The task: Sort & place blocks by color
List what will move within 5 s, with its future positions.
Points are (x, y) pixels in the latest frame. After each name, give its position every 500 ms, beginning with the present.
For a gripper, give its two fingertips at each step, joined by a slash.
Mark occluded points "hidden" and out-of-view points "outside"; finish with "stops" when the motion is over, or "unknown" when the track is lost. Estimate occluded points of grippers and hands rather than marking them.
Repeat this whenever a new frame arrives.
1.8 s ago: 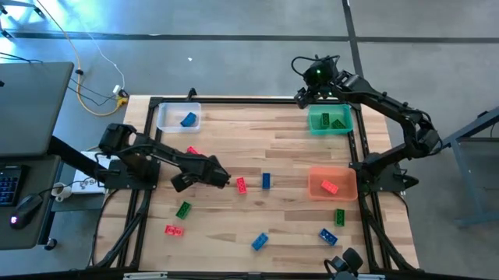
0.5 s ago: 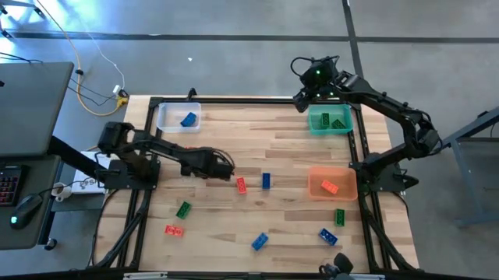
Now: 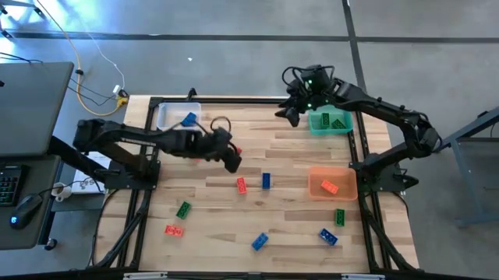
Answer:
red block: (235, 152) (243, 128) (243, 110) (242, 108) (244, 107) (252, 105) (255, 106) (256, 109) (264, 120) (282, 145) hidden
robot's left gripper: (235, 151)/(237, 153) (246, 126)/(247, 128) (247, 107)/(247, 109) (247, 105)/(247, 107) (249, 102)/(249, 105) (258, 102)/(258, 105) (260, 104)/(260, 108) (260, 101)/(260, 109) (256, 94)/(257, 104) (253, 99)/(255, 108) (249, 110)/(251, 118)
robot's right gripper: (275, 114)/(278, 107) (260, 121)/(261, 113) (253, 119)/(253, 109) (249, 115)/(250, 104) (248, 118)/(249, 107) (248, 116)/(249, 107) (249, 112)/(250, 109) (250, 114)/(251, 111) (257, 124)/(258, 121) (280, 153)/(282, 151) (312, 164)/(316, 162)

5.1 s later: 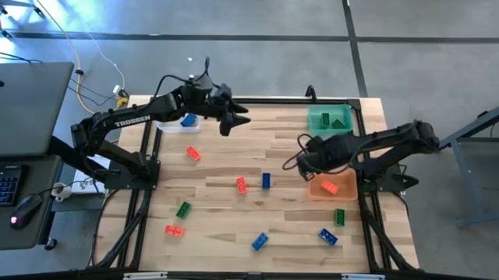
blue block: (328, 236) (328, 236) (328, 236) (328, 236) (328, 236) (328, 236) hidden hidden hidden hidden (307, 204)
robot's left gripper: (248, 112)/(250, 120) (245, 117)/(248, 125) (246, 117)/(248, 126) (246, 117)/(248, 126) (246, 117)/(248, 126) (246, 120)/(249, 127) (249, 135)/(251, 142) (250, 144)/(251, 152) (250, 144)/(252, 152) (250, 144)/(252, 152) (254, 158)/(254, 167)
robot's right gripper: (317, 164)/(321, 162) (320, 185)/(323, 184) (326, 194)/(331, 193) (321, 193)/(329, 190) (312, 209)/(320, 205) (321, 224)/(331, 217) (330, 238)/(339, 229) (330, 244)/(338, 234) (328, 245)/(336, 235) (329, 242)/(332, 238) (305, 213)/(308, 209)

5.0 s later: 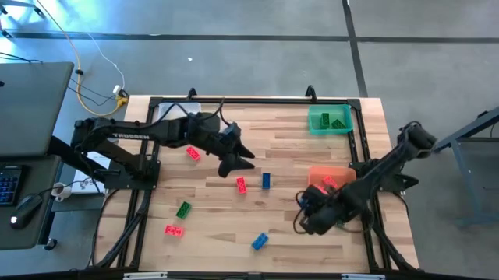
blue block: (307, 204) (283, 193) (268, 185) (265, 176) (266, 170) (268, 161) (268, 161) (268, 161) (260, 156) (239, 146) (208, 122)
robot's left gripper: (254, 158)/(254, 167) (261, 169)/(256, 181) (262, 166)/(258, 176) (262, 163)/(259, 175) (263, 157)/(261, 169) (264, 156)/(261, 168) (271, 158)/(269, 170) (275, 153)/(274, 161) (271, 156)/(271, 161) (242, 143)/(244, 148) (211, 115)/(214, 118)
robot's right gripper: (305, 213)/(308, 209) (277, 201)/(279, 196) (265, 195)/(265, 190) (261, 184)/(261, 179) (262, 176)/(263, 170) (264, 170)/(264, 164) (264, 170)/(265, 165) (264, 169)/(265, 164) (264, 172)/(267, 161) (263, 162)/(268, 150) (262, 147)/(268, 138)

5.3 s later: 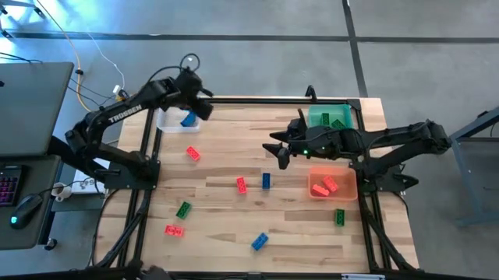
blue block: (186, 110) (182, 111) (184, 116) (180, 117) (176, 118) (173, 118) (173, 118) hidden hidden hidden hidden
robot's left gripper: (197, 102)/(201, 104) (183, 105)/(188, 107) (183, 111)/(188, 112) (183, 113)/(188, 114) (180, 115)/(190, 118) (180, 117)/(189, 120) (189, 119)/(198, 123) (189, 124)/(197, 129) (183, 122)/(192, 128) stops
robot's right gripper: (263, 144)/(269, 135) (264, 141)/(271, 133) (265, 135)/(273, 126) (269, 124)/(276, 115) (271, 121)/(278, 113) (270, 121)/(277, 112) (267, 126)/(273, 118) (253, 131)/(258, 121) (239, 145)/(247, 136) (235, 168)/(244, 160) (235, 179)/(245, 173)

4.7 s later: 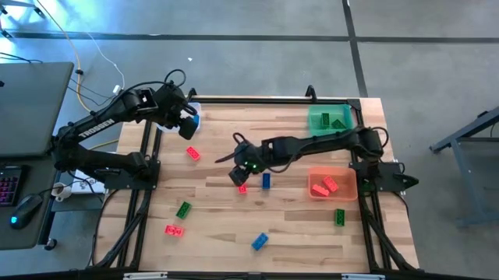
robot's right gripper: (235, 174)/(244, 166) (235, 180)/(246, 175) (234, 188)/(244, 183) (237, 191)/(247, 185) (244, 188)/(248, 185) (243, 181)/(246, 177) (263, 173)/(266, 168) (273, 176)/(276, 172) (280, 172)/(283, 168) (313, 170)/(318, 167) (324, 185)/(329, 182)

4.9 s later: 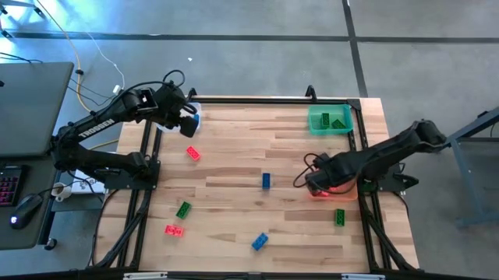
green block: (183, 210) (183, 210) (183, 210) (183, 210) (183, 210) hidden hidden hidden hidden hidden (226, 182)
robot's left gripper: (183, 122)/(193, 127) (188, 133)/(197, 139) (180, 154)/(190, 160) (172, 170)/(183, 175) (172, 194)/(183, 200) (174, 209)/(185, 215) (174, 211)/(186, 216) (175, 211)/(187, 216) (184, 215)/(188, 217) (206, 209)/(209, 212) (225, 186)/(227, 189)
robot's right gripper: (323, 182)/(328, 179) (330, 189)/(334, 186) (326, 191)/(335, 184) (314, 174)/(322, 166) (312, 166)/(319, 157) (312, 164)/(319, 155) (312, 164)/(318, 155) (311, 164)/(318, 155) (305, 164)/(312, 156) (285, 168)/(291, 159) (268, 168)/(271, 160)

